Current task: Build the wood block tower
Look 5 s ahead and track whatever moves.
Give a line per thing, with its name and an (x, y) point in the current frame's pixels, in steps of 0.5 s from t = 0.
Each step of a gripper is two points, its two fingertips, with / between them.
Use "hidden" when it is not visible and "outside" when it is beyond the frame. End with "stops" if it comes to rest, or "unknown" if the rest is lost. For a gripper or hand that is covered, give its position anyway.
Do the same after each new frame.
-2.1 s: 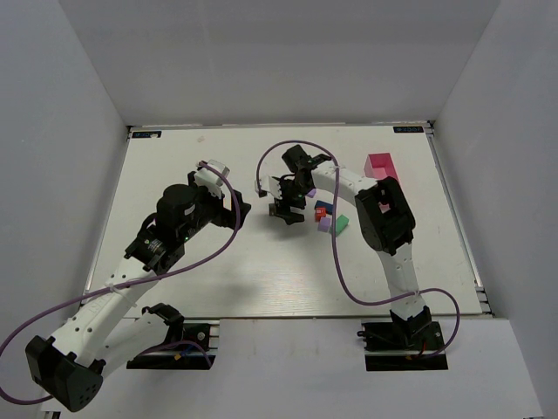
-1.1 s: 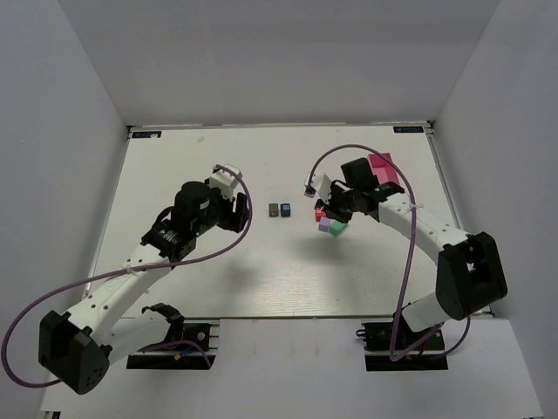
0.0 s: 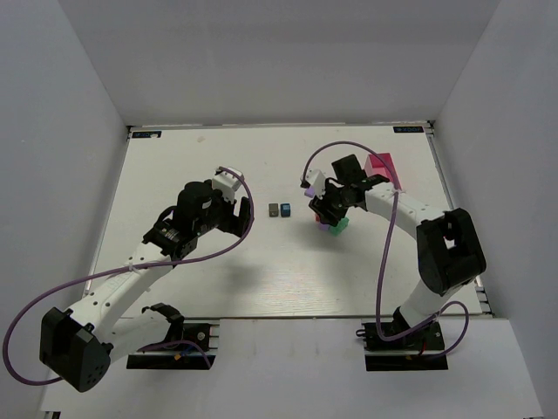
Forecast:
larger purple cube: (324, 224) (324, 224) hidden hidden hidden (321, 225) (313, 220) (303, 206) (300, 208) stops
right gripper: (328, 225)/(313, 209) (326, 229)/(311, 211) (326, 230)/(310, 213) (326, 231)/(312, 215) (325, 231)/(313, 216) (323, 232)/(314, 217) (315, 226)/(310, 212) (305, 211)/(301, 199) (303, 212)/(298, 201) stops

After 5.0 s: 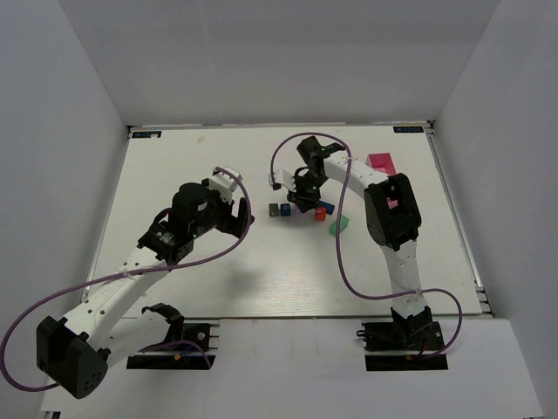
left gripper: (243, 199)/(254, 218) (243, 199)/(254, 218) (243, 199)/(254, 218) (243, 199)/(254, 218) (243, 199)/(254, 218) (243, 199)/(254, 218) (243, 198)/(254, 218) (240, 198)/(250, 215) (243, 193)/(248, 210) (258, 186)/(260, 209) (255, 183)/(259, 205)
right gripper: (302, 212)/(296, 202) (302, 212)/(296, 202) (301, 213)/(294, 202) (300, 214)/(294, 203) (300, 215)/(294, 202) (301, 216)/(295, 201) (302, 218)/(295, 200) (316, 212)/(303, 193) (344, 208)/(321, 188) (349, 214)/(331, 192) (337, 208)/(319, 188)

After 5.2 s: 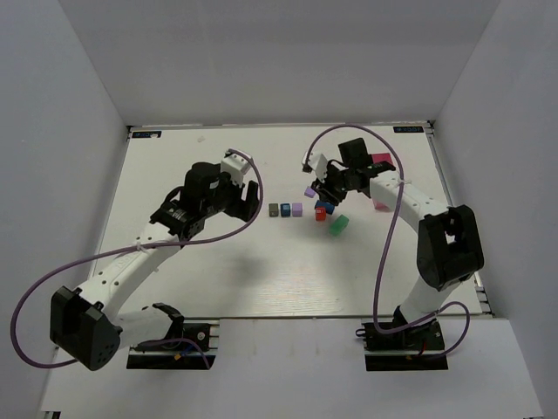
left gripper: (254, 182)/(259, 203) (249, 182)/(259, 204) (249, 183)/(259, 205) (249, 183)/(259, 205) (249, 183)/(259, 205) (249, 183)/(259, 205) (248, 184)/(258, 204) (242, 185)/(256, 200) stops
right gripper: (333, 205)/(314, 186) (326, 199)/(309, 182) (318, 195)/(301, 180) (313, 193)/(299, 178) (312, 192)/(300, 178) (311, 190)/(301, 177) (303, 193)/(295, 181) (279, 205)/(272, 193) stops

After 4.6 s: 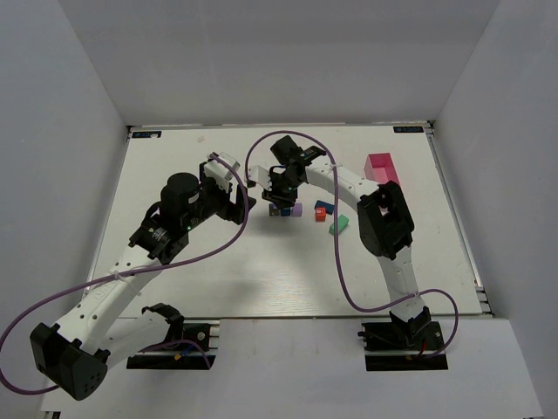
right gripper: (280, 209)/(274, 197) (280, 209)/(274, 197) (280, 209)/(274, 198) (280, 209)/(274, 198) (280, 210)/(275, 199) (282, 214)/(274, 198) (289, 212)/(277, 194) (316, 203)/(301, 191) (338, 211)/(327, 200) (328, 217)/(320, 201) (326, 219)/(318, 202)

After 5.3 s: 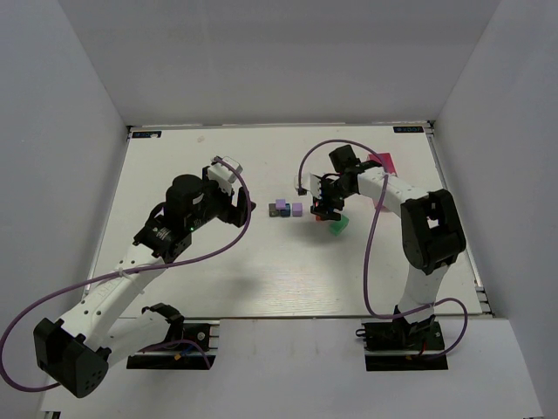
dark blue rectangular block: (324, 207) (324, 207) (324, 207) (324, 207) (324, 207) (324, 207) (321, 204) (314, 199) (307, 195) (301, 193) (299, 198)
right gripper: (325, 219)/(318, 202) (327, 210)/(323, 195) (326, 210)/(322, 196) (325, 211)/(322, 197) (325, 211)/(323, 199) (325, 211)/(322, 200) (323, 211)/(320, 198) (317, 206)/(313, 193) (310, 201)/(307, 188) (305, 199)/(302, 186) (302, 203)/(299, 191)

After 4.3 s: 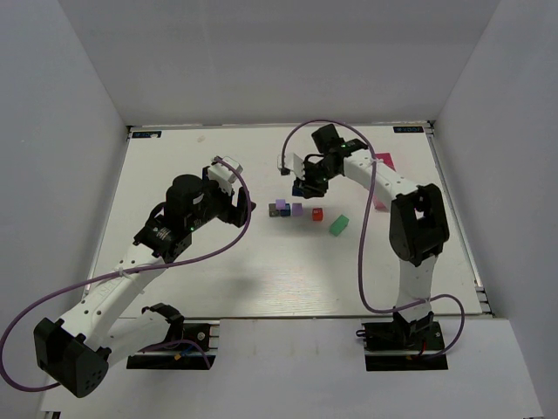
dark blue rectangular block: (302, 191) (300, 196) (298, 201) stops
right gripper: (306, 197)/(303, 184) (303, 202)/(300, 189) (300, 207)/(297, 194) (298, 209)/(295, 197) stops

